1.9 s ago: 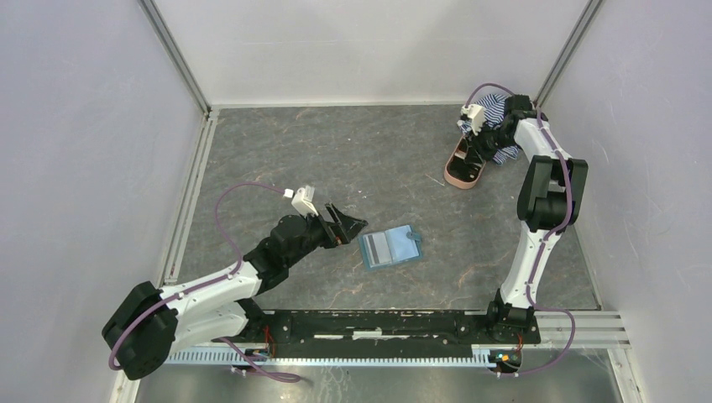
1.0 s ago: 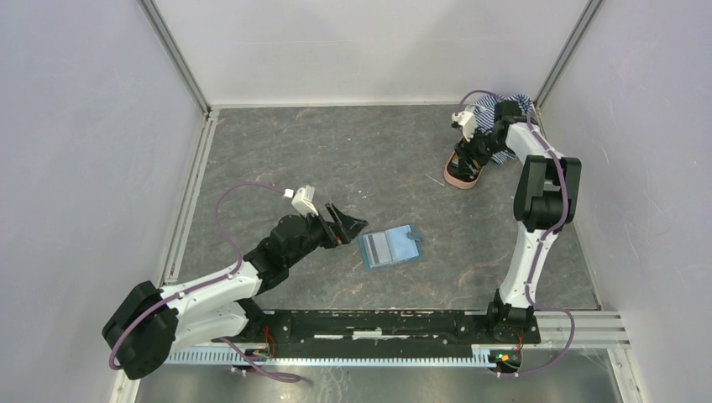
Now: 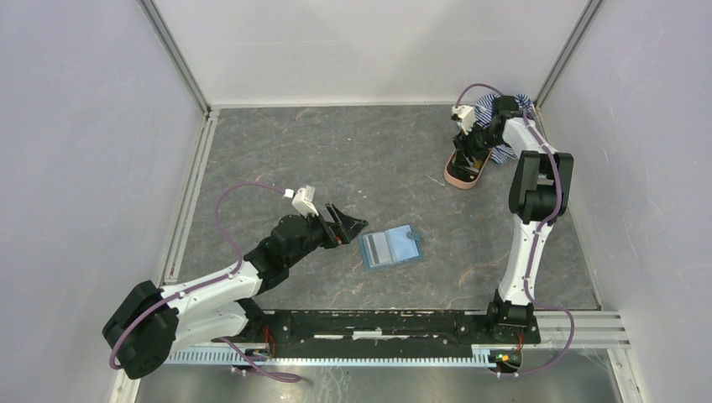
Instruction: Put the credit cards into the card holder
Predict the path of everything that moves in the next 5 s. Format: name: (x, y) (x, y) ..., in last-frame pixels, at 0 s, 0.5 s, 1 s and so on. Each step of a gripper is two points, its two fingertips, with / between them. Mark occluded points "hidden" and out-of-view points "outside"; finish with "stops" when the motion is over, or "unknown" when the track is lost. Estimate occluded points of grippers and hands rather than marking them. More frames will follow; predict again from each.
robot's right gripper: (457, 165)/(465, 155) (458, 163)/(462, 158) (460, 159)/(461, 158) (462, 155)/(462, 155) (464, 153)/(464, 153) (464, 158)/(465, 157) (463, 164)/(471, 154) (464, 167)/(473, 156) (464, 165)/(468, 160) (467, 160)/(467, 160) (472, 153)/(472, 153)

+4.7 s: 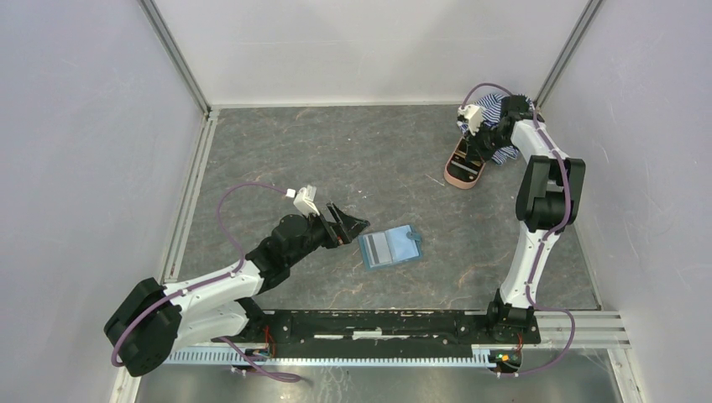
orange credit card with black stripe: (471, 158) (472, 155) (474, 152) (474, 145) (466, 138) (447, 163) (437, 177) (435, 187) (435, 191) (434, 194) (428, 211)
robot's left gripper: (349, 226)/(367, 222) (349, 226)/(367, 222) (349, 226)/(367, 222) (349, 226)/(367, 222) (357, 224)/(373, 221) (378, 210)/(391, 208) (411, 189)/(418, 186) (427, 178)/(428, 177) (431, 180)/(431, 180) (429, 183)/(429, 183) (422, 185)/(426, 185)
robot's right gripper: (468, 158)/(468, 158) (476, 148)/(476, 148) (477, 146)/(477, 146) (477, 138)/(477, 138) (473, 129)/(473, 129) (453, 161)/(453, 161) (446, 169)/(446, 169) (442, 179)/(442, 179) (440, 185)/(440, 181) (439, 190)/(439, 189) (436, 204)/(436, 204)

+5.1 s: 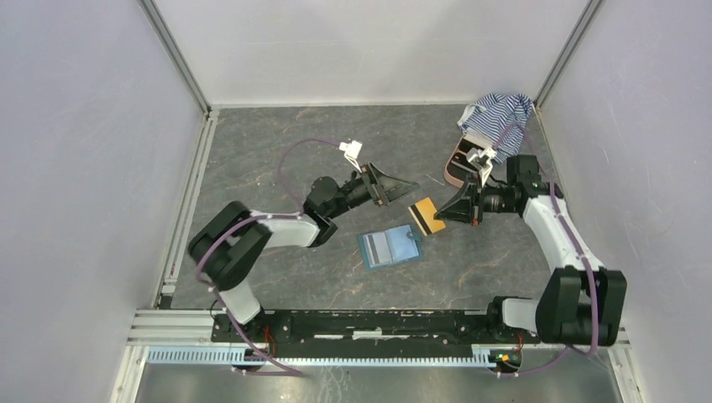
orange credit card with black stripe: (426, 216) (418, 226) (404, 235) (399, 237) (396, 238) (397, 238) (398, 245) (398, 250) (402, 248) (406, 246) (410, 244)
robot's left gripper: (412, 183)/(417, 184) (352, 192)/(367, 196) (351, 230)/(362, 228) (357, 248)/(364, 247) (357, 251)/(367, 250) (356, 251)/(366, 249) (357, 251)/(367, 250) (361, 248)/(370, 247) (369, 241)/(374, 241) (363, 244)/(371, 244) (363, 246)/(373, 245)
robot's right gripper: (434, 214)/(434, 214) (429, 225)/(429, 225) (407, 234)/(407, 234) (403, 239)/(403, 239) (401, 240)/(401, 240) (402, 237)/(402, 237) (403, 242)/(403, 242) (404, 248)/(404, 248) (408, 245)/(408, 245) (413, 241)/(413, 241) (416, 242)/(416, 242)

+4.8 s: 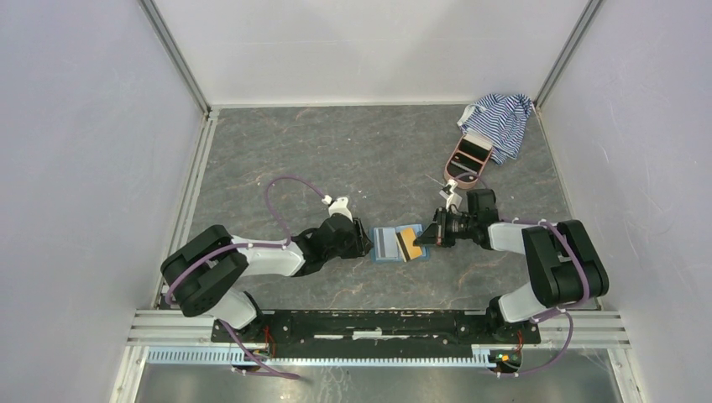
robot's left gripper: (363, 245)/(371, 244) (366, 246)/(377, 245) (368, 245)/(379, 244) (371, 243)/(380, 243) (372, 243)/(381, 243) (374, 243)/(382, 243) stops

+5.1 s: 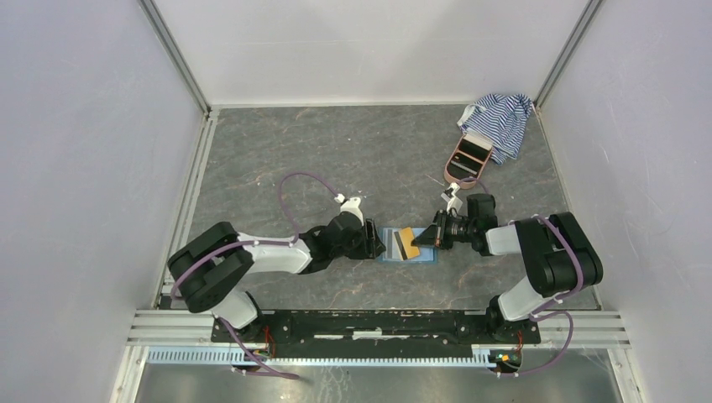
robot's left gripper: (370, 247)/(384, 247) (362, 231)/(384, 239) (386, 222)/(397, 230) (388, 229)/(392, 232) (386, 231)/(392, 235) (373, 219)/(383, 223) (367, 250)/(375, 251) (379, 254)/(384, 254) stops

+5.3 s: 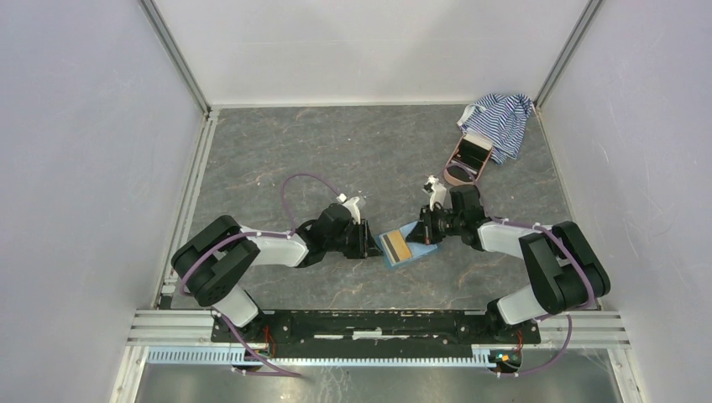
robot's left gripper: (378, 254)/(382, 254) (378, 254)/(382, 254) (379, 255)/(383, 255) (375, 256)/(380, 256) (355, 222)/(373, 225) (343, 214)/(360, 220) (348, 219)/(367, 223) stops
robot's right gripper: (406, 238)/(406, 238) (406, 239)/(406, 239) (402, 240)/(402, 240) (403, 235)/(403, 235) (423, 208)/(425, 205) (452, 174)/(463, 159) (469, 139)/(479, 125) (469, 138)/(477, 126) (470, 148)/(482, 128) (472, 153)/(486, 130) (477, 153)/(490, 133)

